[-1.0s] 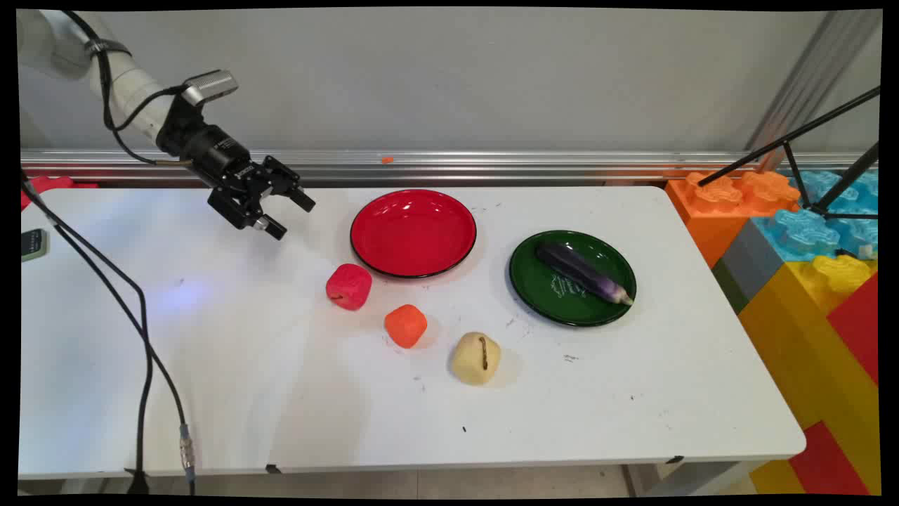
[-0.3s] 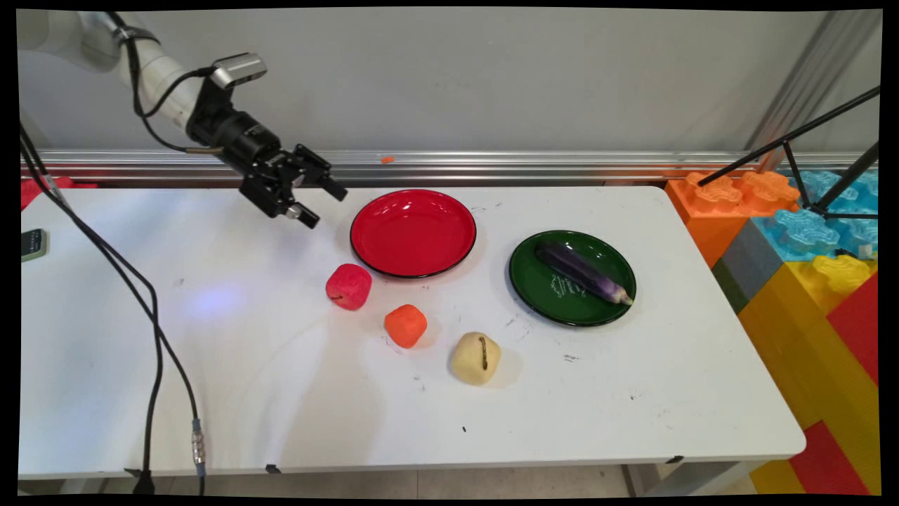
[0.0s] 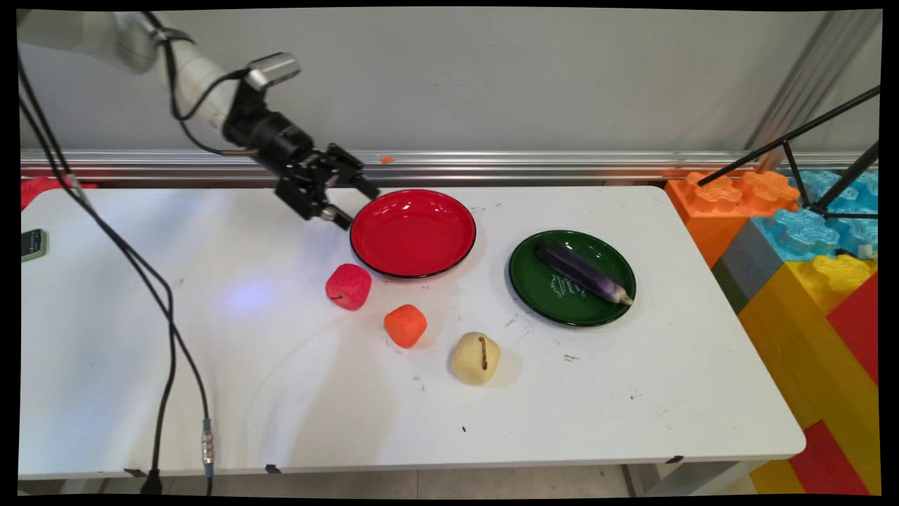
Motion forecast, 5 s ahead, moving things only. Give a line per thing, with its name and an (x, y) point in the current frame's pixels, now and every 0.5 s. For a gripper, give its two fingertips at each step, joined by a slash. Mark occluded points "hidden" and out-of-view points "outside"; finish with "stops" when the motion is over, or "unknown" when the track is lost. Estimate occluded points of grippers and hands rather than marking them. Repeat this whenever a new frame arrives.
black robot gripper: (348, 225)/(377, 195) (415, 224)/(439, 193) (468, 228)/(486, 195) (497, 233)/(515, 200) (509, 246)/(526, 213) (521, 253)/(539, 223) (536, 260)/(553, 230) (548, 266)/(566, 237) (554, 270)/(573, 242) (558, 273)/(577, 247) (559, 273)/(577, 249)

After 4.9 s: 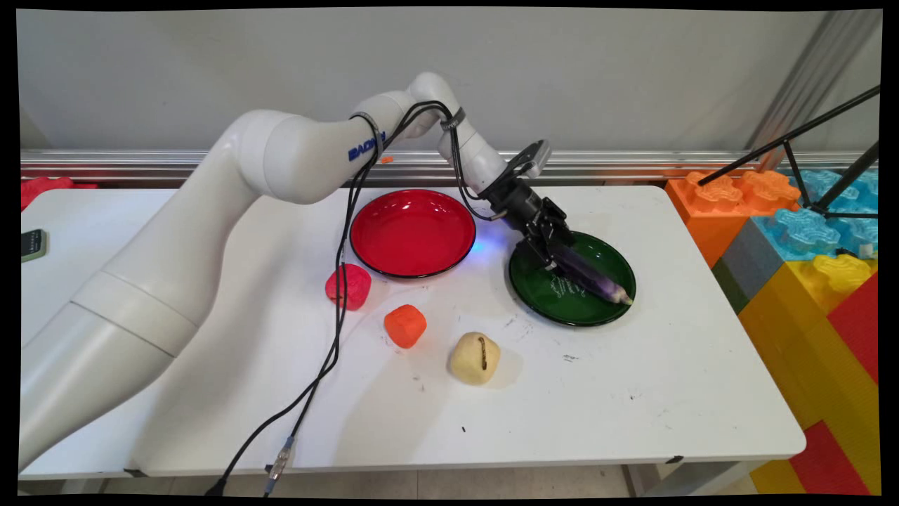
purple eggplant: (582, 273) (587, 270) (592, 267) (592, 264) (588, 262) (579, 250) (552, 233) (495, 232) (434, 233) (377, 240) (336, 265)
black robot gripper: (559, 274)/(577, 249) (560, 272)/(574, 249) (561, 269)/(571, 250) (559, 267)/(567, 249) (553, 265)/(561, 246) (542, 255)/(550, 236) (511, 242)/(521, 220) (455, 241)/(467, 217) (395, 242)/(409, 216) (339, 248)/(355, 220) (301, 272)/(320, 244)

